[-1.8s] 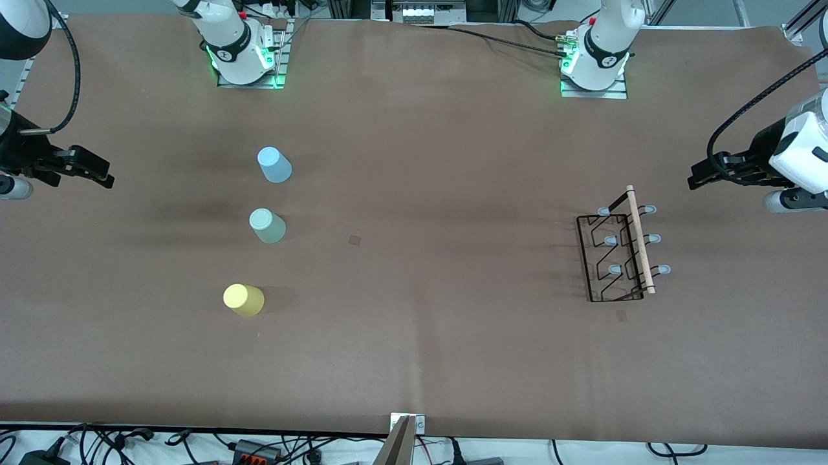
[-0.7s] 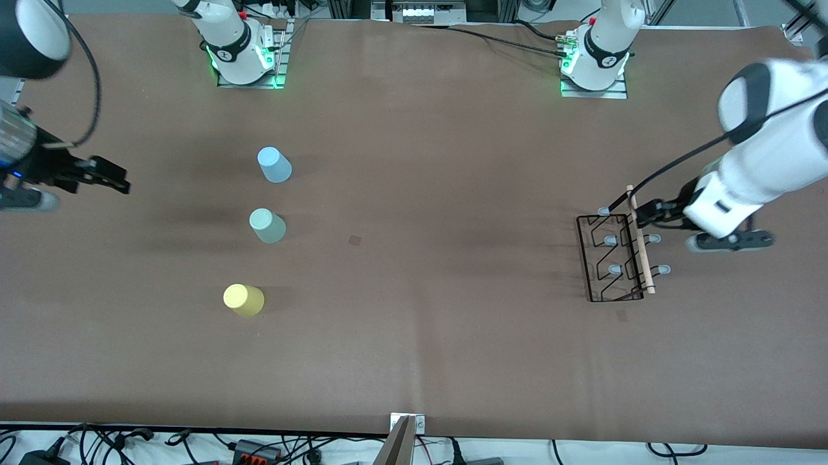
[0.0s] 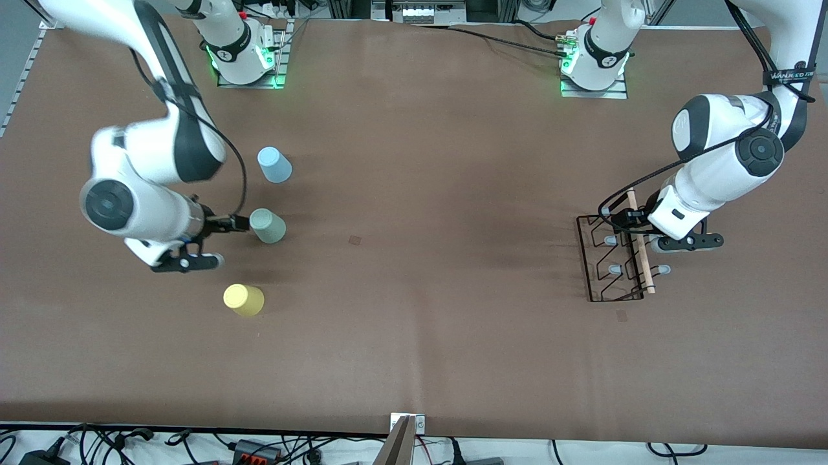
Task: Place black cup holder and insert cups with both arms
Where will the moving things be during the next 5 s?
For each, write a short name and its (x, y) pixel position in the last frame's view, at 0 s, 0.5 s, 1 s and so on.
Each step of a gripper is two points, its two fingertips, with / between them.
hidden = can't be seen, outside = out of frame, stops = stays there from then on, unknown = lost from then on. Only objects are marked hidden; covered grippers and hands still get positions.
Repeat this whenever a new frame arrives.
black wire cup holder with wooden handle: (621, 251) (621, 250) (610, 246) (551, 238) (462, 231) (414, 234) (401, 236) (392, 238) stops
pale green cup: (268, 225) (268, 225) (268, 225) (268, 225) (268, 226) (266, 230) (259, 232) (255, 234) (264, 231) (308, 213) (358, 195)
robot's left gripper: (616, 230)/(652, 228) (624, 229)/(643, 227) (624, 228)/(630, 227) (567, 215)/(574, 214) (451, 197)/(458, 197) (392, 205)/(398, 205) (382, 207)/(388, 208) (383, 209)/(390, 209) (387, 215)/(408, 214) (479, 240)/(515, 240) (590, 232)/(637, 229)
robot's right gripper: (204, 231)/(243, 229) (229, 232)/(264, 233) (234, 225)/(268, 227) (242, 221)/(276, 223) (248, 220)/(278, 221) (248, 225)/(272, 226) (235, 226)/(261, 227) (235, 226)/(261, 227) (236, 225)/(262, 226) (288, 205)/(316, 203) (339, 182)/(366, 181)

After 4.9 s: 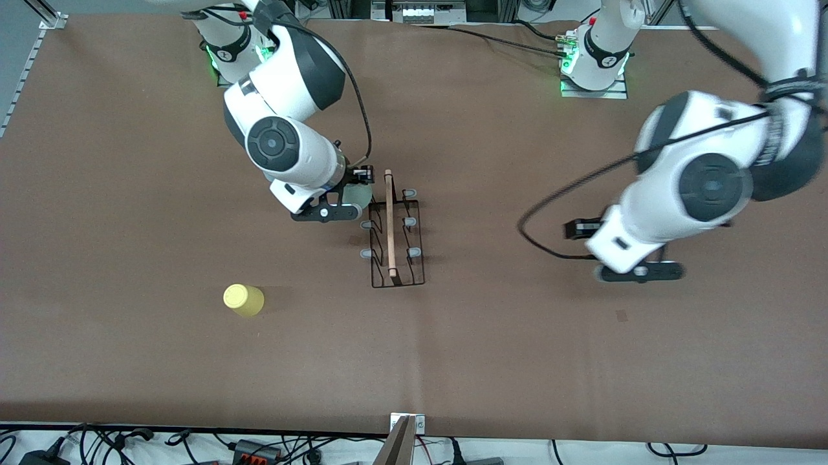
yellow cup: (243, 300) (243, 300) (243, 300) (243, 300) (243, 300) (243, 300) (249, 296) (270, 284) (291, 272) (318, 264) (350, 261)
robot's left gripper: (576, 234)/(623, 231) (670, 192)/(723, 182) (646, 201)/(697, 193) (663, 205)/(715, 199) (707, 182)/(760, 175) (688, 197)/(737, 191) stops
robot's right gripper: (337, 182)/(364, 181) (345, 186)/(371, 186) (355, 193)/(380, 192) (338, 203)/(375, 207) (245, 259)/(282, 272) (203, 293)/(239, 299) (216, 297)/(251, 301) (224, 300)/(248, 302) (247, 285)/(275, 283) (318, 258)/(346, 256) (342, 253)/(369, 252)

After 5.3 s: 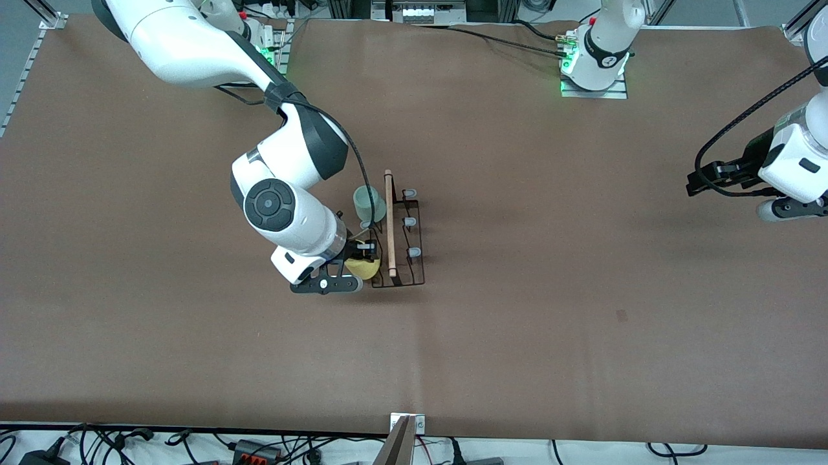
robot's right gripper: (343, 260)/(370, 258) (350, 261)/(377, 260) (328, 264)/(367, 264) (210, 263)/(254, 264) (107, 250)/(155, 255) (26, 229)/(78, 231) (34, 206)/(86, 208) (51, 177)/(101, 180) stops

